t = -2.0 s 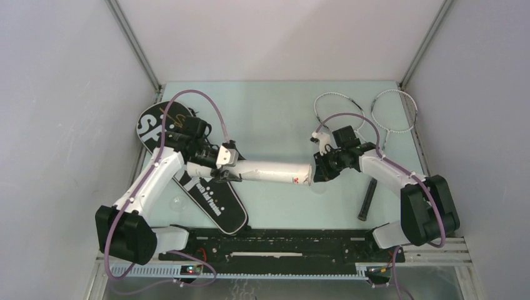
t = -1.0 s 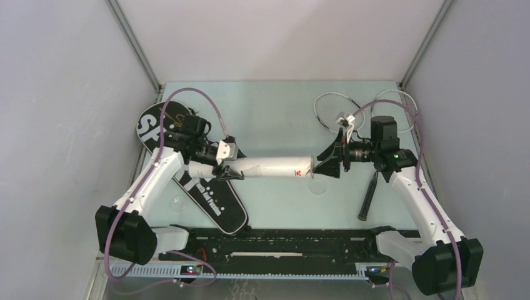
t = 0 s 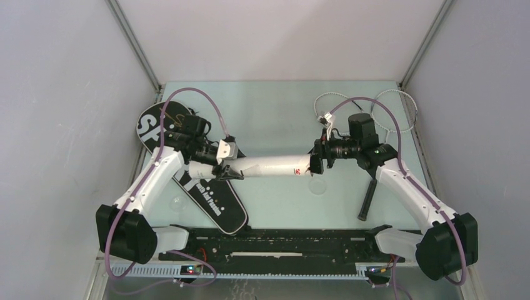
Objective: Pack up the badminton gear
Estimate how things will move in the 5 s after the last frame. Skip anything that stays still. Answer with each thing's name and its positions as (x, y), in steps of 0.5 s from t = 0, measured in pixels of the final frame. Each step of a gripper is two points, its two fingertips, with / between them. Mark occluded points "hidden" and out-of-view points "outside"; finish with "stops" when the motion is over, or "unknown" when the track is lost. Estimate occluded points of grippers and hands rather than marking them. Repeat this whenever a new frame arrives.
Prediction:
white shuttlecock tube: (251, 167) (253, 167) (253, 167) (253, 169) (247, 161) (241, 152) (234, 142) (235, 141) (244, 148) (251, 152) (252, 152)
clear round tube lid: (317, 185) (317, 185) (317, 185) (317, 185) hidden hidden hidden hidden hidden (319, 126) (313, 130)
robot's left gripper: (248, 161)/(245, 177) (249, 161)/(247, 177) (249, 161)/(247, 177) (250, 162)/(247, 178) (241, 153)/(240, 168) (228, 140)/(231, 152) (225, 136)/(229, 147) (226, 137)/(230, 148) (237, 143)/(239, 156) (247, 149)/(247, 163) (248, 149)/(248, 163)
robot's right gripper: (298, 168)/(304, 158) (309, 160)/(316, 149) (309, 162)/(314, 154) (330, 158)/(336, 150) (323, 178)/(328, 168) (312, 195)/(316, 186) (313, 196)/(315, 189) (313, 193)/(313, 193) (325, 142)/(325, 142) (318, 131)/(318, 131) (314, 135)/(314, 135)

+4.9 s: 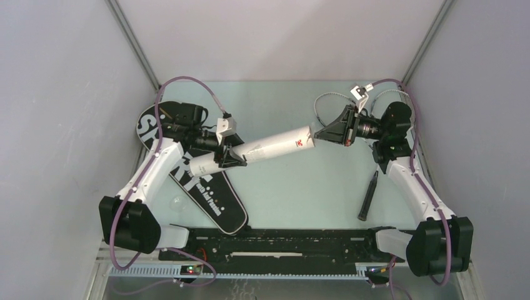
clear round tube lid: (313, 130) (312, 133) (311, 136) (310, 139) (310, 141) (310, 144) (310, 148) (312, 154) (311, 162) (304, 179) (301, 186)
robot's left gripper: (248, 149)/(248, 163) (249, 149)/(248, 164) (249, 149)/(248, 164) (249, 151)/(248, 166) (249, 151)/(248, 166) (249, 153)/(247, 168) (249, 154)/(247, 169) (249, 157)/(247, 172) (249, 158)/(246, 173) (249, 158)/(247, 173) (238, 153)/(238, 168)
robot's right gripper: (315, 134)/(315, 134) (312, 138)/(312, 138) (312, 141)/(312, 141) (310, 144)/(310, 144) (309, 146)/(309, 146) (309, 150)/(308, 148) (310, 152)/(308, 149) (313, 153)/(311, 148) (314, 157)/(314, 150) (318, 157)/(319, 151) (321, 155)/(327, 151)

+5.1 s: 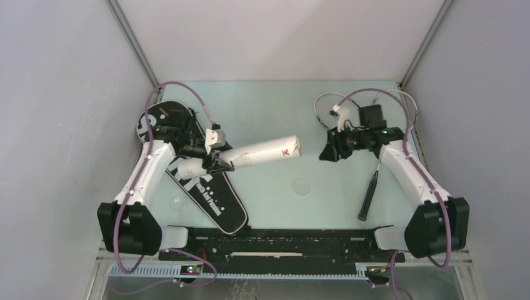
white shuttlecock tube: (240, 157) (233, 165) (226, 172) (227, 173) (231, 170) (238, 170) stops
clear round tube lid: (301, 186) (301, 186) (301, 186) (303, 182) (315, 148) (305, 153) (300, 157) (298, 160) (299, 159) stops
robot's left gripper: (236, 153)/(235, 168) (223, 165)/(223, 181) (222, 167)/(222, 183) (223, 167)/(223, 183) (227, 166)/(226, 181) (235, 167)/(234, 182) stops
robot's right gripper: (319, 157)/(325, 154) (308, 180)/(313, 175) (306, 183)/(309, 179) (309, 178)/(309, 178) (317, 144)/(317, 144) (308, 146)/(308, 146) (302, 153)/(302, 153) (301, 156)/(301, 156) (300, 155)/(300, 155) stops

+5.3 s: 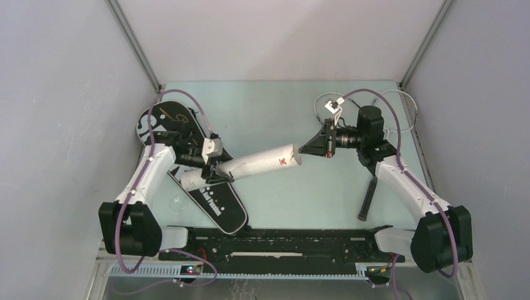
white shuttlecock tube: (241, 167) (242, 169) (242, 169) (257, 162) (283, 161) (289, 163) stops
clear round tube lid: (296, 154) (298, 157) (300, 158) (314, 157) (338, 165) (342, 165) (342, 164) (342, 162) (342, 162) (342, 167) (344, 175)
robot's left gripper: (236, 164)/(235, 179) (237, 165)/(235, 180) (238, 165)/(236, 180) (249, 159)/(250, 172) (281, 157)/(281, 169) (288, 161)/(288, 173) (284, 157)/(285, 176) (242, 142)/(250, 162) (205, 155)/(219, 170) (206, 152)/(223, 161) (218, 155)/(234, 157)
robot's right gripper: (299, 150)/(299, 150) (298, 153)/(298, 152) (308, 152)/(310, 148) (319, 153)/(325, 143) (336, 152)/(345, 145) (340, 156)/(348, 150) (341, 156)/(350, 150) (320, 168)/(331, 152) (299, 171)/(302, 151) (295, 174)/(296, 159) (297, 176)/(301, 162)

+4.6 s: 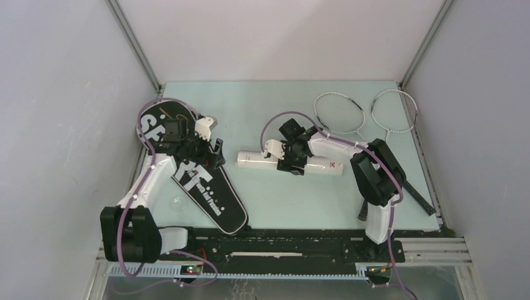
clear round tube lid: (342, 167) (344, 176) (344, 177) (344, 177) (345, 178) (346, 178) (346, 178) (344, 180) stops
robot's left gripper: (207, 153)/(224, 161) (221, 155)/(236, 157) (232, 157)/(246, 158) (239, 152)/(252, 153) (242, 153)/(255, 154) (246, 154)/(258, 156) (231, 149)/(244, 155) (188, 167)/(206, 180) (172, 195)/(187, 212) (169, 193)/(183, 209) (173, 191)/(182, 203)
robot's right gripper: (295, 173)/(296, 159) (296, 176)/(300, 161) (296, 173)/(300, 159) (296, 174)/(300, 160) (296, 174)/(301, 160) (297, 175)/(301, 161) (297, 175)/(302, 161) (295, 179)/(298, 165) stops

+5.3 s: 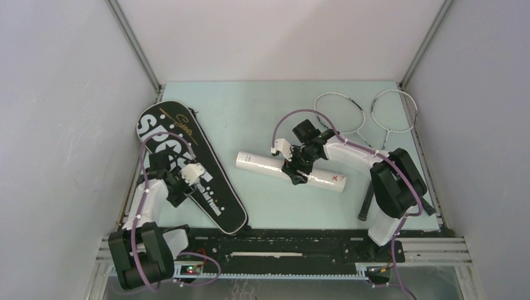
robot's left gripper: (172, 190)/(181, 201) (170, 183)/(181, 194) (169, 182)/(184, 197) (170, 187)/(182, 203) (174, 188)/(179, 195) (175, 189)/(181, 196) (163, 181)/(178, 196) (162, 187)/(177, 200) (158, 186)/(175, 196) (161, 188)/(174, 195) (162, 188)/(173, 193)

